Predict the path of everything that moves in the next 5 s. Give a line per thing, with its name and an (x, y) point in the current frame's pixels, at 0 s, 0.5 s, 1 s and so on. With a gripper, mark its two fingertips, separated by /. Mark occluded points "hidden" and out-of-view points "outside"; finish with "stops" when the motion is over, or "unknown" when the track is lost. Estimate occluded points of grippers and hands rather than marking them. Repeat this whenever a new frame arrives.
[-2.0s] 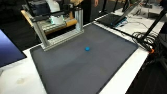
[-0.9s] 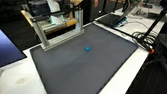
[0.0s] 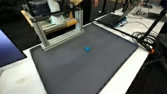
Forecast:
gripper: outside outside (67, 3)/(75, 2) (67, 6)/(75, 5) (66, 7)/(75, 6) (66, 8)/(74, 6) (66, 7)/(75, 6) (67, 6)/(75, 5) (67, 8)/(76, 6) (66, 8)/(75, 7) (65, 8)/(74, 7)

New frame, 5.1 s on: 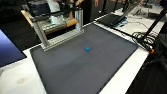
wooden roller: (71, 21) (71, 21) (72, 20) (72, 20) (73, 20) (80, 23) (88, 25) (89, 27) (89, 35) (88, 42) (88, 44)
gripper: (65, 8)/(74, 7) (65, 8)/(74, 7) (67, 9)/(73, 8) (68, 9)/(72, 8) (69, 8)/(74, 8) (75, 6)/(79, 5) (85, 11)/(89, 10) (87, 14)/(91, 13) (86, 23)/(91, 21) (85, 31)/(90, 30) (86, 34)/(91, 32)

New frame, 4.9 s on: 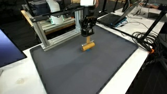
gripper: (86, 34)/(90, 32) (86, 34)/(91, 32) (87, 34)/(91, 33) (86, 35)/(91, 33) (86, 35)/(91, 33) (87, 35)/(91, 34) (88, 36)/(92, 35) (87, 36)/(92, 35) (87, 36)/(91, 34) stops

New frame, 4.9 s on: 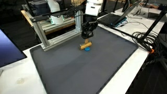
wooden roller: (86, 44) (87, 45) (88, 45) stops
gripper: (86, 36)/(90, 35) (87, 36)/(91, 35) (87, 36)/(92, 35) (88, 36)/(92, 35) (88, 36)/(92, 35) (88, 37)/(93, 35) (88, 37)/(93, 35) (89, 37)/(93, 36) (89, 38)/(94, 36) (88, 37)/(93, 36) (88, 37)/(92, 35)

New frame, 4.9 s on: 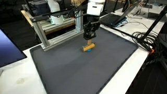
wooden roller: (89, 46) (89, 46) (90, 46) (91, 44) (90, 40) (88, 35) (89, 34) (91, 34) (91, 36) (90, 41) (89, 46)
gripper: (88, 37)/(92, 35) (89, 37)/(93, 35) (90, 37)/(94, 35) (92, 35)/(95, 33) (91, 28)/(95, 27) (85, 22)/(91, 21) (86, 21)/(93, 21) (89, 20)/(96, 21) (89, 22)/(95, 23) (88, 32)/(93, 34) (87, 35)/(93, 37)

